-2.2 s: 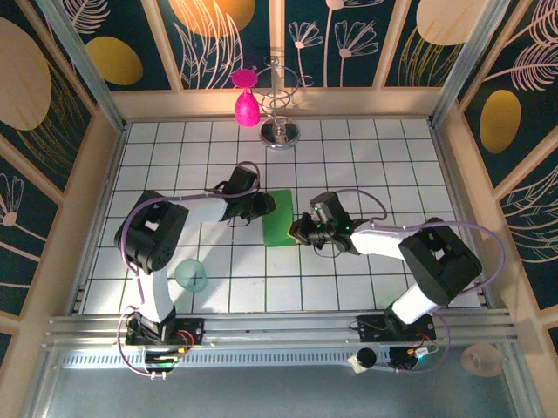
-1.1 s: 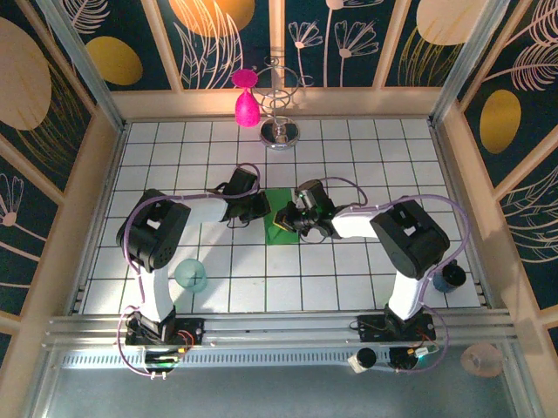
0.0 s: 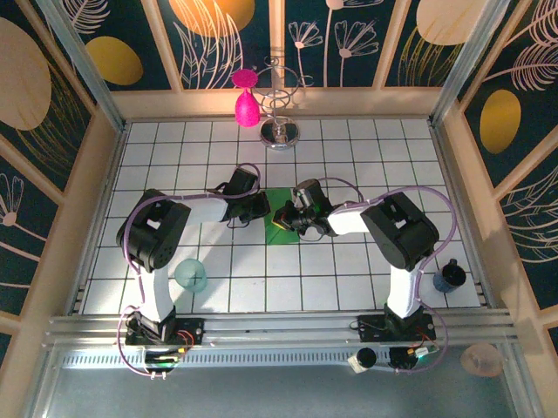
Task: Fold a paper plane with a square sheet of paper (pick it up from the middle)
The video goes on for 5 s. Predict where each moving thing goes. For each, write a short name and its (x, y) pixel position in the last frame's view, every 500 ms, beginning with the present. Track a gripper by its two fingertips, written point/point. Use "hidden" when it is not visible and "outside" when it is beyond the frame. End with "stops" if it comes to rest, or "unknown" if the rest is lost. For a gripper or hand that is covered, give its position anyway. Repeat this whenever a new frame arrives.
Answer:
robot's left gripper: (266, 210)/(267, 210) (266, 210)/(267, 210) (266, 210)/(267, 210) (266, 210)/(266, 210) (266, 210)/(266, 210) (266, 210)/(266, 210) (266, 210)/(266, 210) (255, 188)/(259, 186) (246, 187)/(252, 185) (256, 207)/(256, 207) (268, 215)/(268, 215)

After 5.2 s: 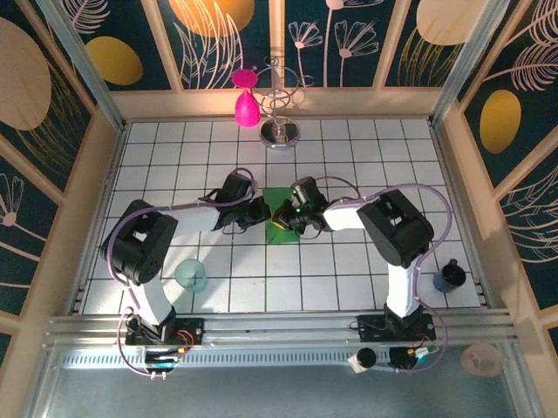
robot's right gripper: (273, 220)/(273, 221) (273, 219)/(274, 220) (282, 215)/(290, 220) (282, 215)/(289, 218) (286, 218)/(290, 220) (287, 219)/(290, 220) (287, 219)/(290, 220) (286, 219)/(290, 220) (285, 210)/(292, 213) (278, 212)/(279, 212) (277, 219)/(278, 219)

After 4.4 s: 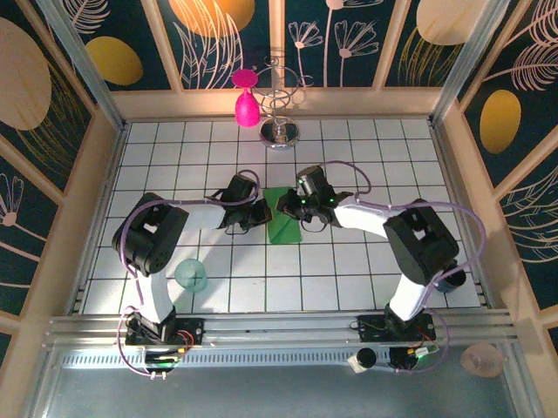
robot's left gripper: (269, 217)/(269, 217) (269, 217)/(269, 217) (269, 217)/(269, 217) (269, 211)/(269, 211) (269, 229)/(270, 229) (275, 237)/(276, 237) (274, 237)/(274, 237) (272, 239)/(272, 239) (271, 239)/(272, 239) (270, 239)/(271, 238) (271, 232)/(271, 232)
robot's right gripper: (278, 207)/(280, 208) (277, 218)/(278, 219) (277, 220)/(278, 220) (277, 222)/(278, 223) (277, 222)/(278, 222) (277, 223)/(278, 223) (277, 223)/(278, 223) (278, 223)/(278, 224) (278, 222)/(278, 222) (275, 225)/(275, 226) (276, 227)/(276, 227)

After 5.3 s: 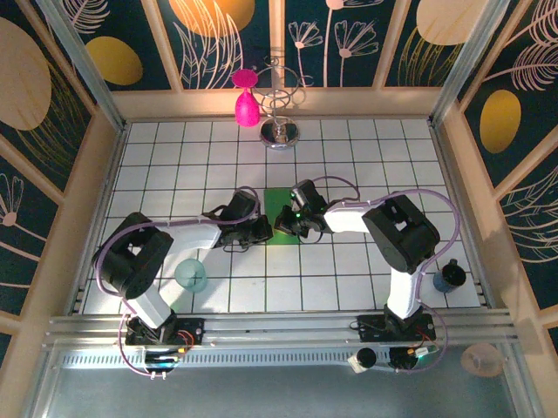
robot's left gripper: (270, 235)/(270, 235) (267, 237)/(268, 237) (267, 237)/(268, 237) (267, 237)/(268, 237) (267, 237)/(267, 237) (266, 237)/(266, 237) (268, 233)/(268, 233) (277, 226)/(277, 226) (276, 230)/(276, 230) (269, 237)/(270, 237) (259, 247)/(259, 247)
robot's right gripper: (276, 227)/(276, 227) (277, 225)/(278, 225) (298, 209)/(298, 209) (277, 216)/(277, 216) (292, 214)/(292, 214) (285, 209)/(285, 209) (281, 219)/(281, 220) stops

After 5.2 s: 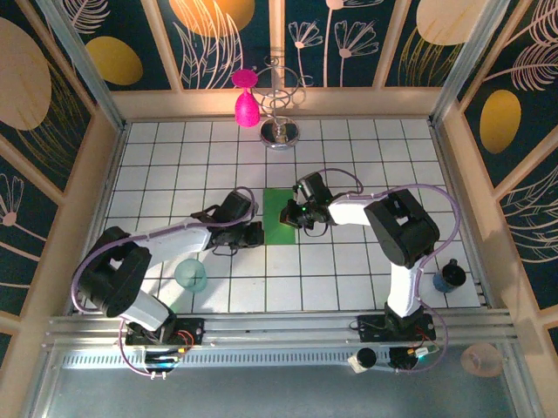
green paper: (279, 216) (280, 216) (280, 216) (279, 216) (278, 216) (277, 216) (280, 203) (281, 184) (277, 185) stops
robot's left gripper: (261, 239)/(261, 239) (267, 220)/(269, 220) (265, 218)/(268, 216) (264, 219)/(268, 217) (264, 221)/(267, 219) (263, 221)/(267, 219) (257, 211)/(264, 206) (262, 195)/(271, 186) (268, 201)/(275, 194) (271, 198)/(275, 193) (272, 195)/(273, 194)
robot's right gripper: (281, 220)/(281, 220) (282, 209)/(290, 214) (284, 214)/(291, 221) (282, 215)/(288, 221) (279, 215)/(284, 220) (279, 218)/(281, 221) (282, 208)/(282, 208) (287, 183)/(287, 183) (283, 184)/(283, 184) (283, 185)/(284, 186) (286, 186)/(288, 190)

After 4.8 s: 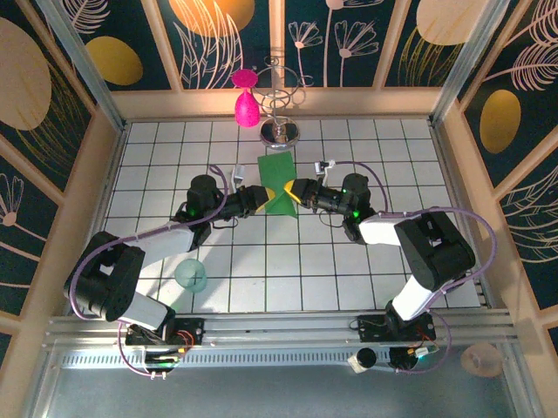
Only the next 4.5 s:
green paper: (277, 185) (274, 184) (252, 179) (240, 182) (244, 198) (246, 201) (247, 201) (254, 204) (268, 210) (277, 213)
robot's left gripper: (272, 197)/(274, 194) (268, 195)/(268, 195) (230, 181)/(230, 181) (237, 205)/(238, 206) (253, 209)/(269, 210) (215, 206)/(241, 198) (205, 210)/(230, 198) (219, 212)/(240, 202) (249, 222)/(265, 215) (255, 233)/(265, 227)
robot's right gripper: (284, 186)/(285, 187) (305, 182)/(309, 188) (329, 186)/(336, 191) (335, 186)/(342, 192) (330, 190)/(337, 195) (261, 202)/(266, 203) (246, 206)/(250, 207) (265, 214)/(269, 215) (282, 204)/(288, 206) (285, 216)/(290, 218)

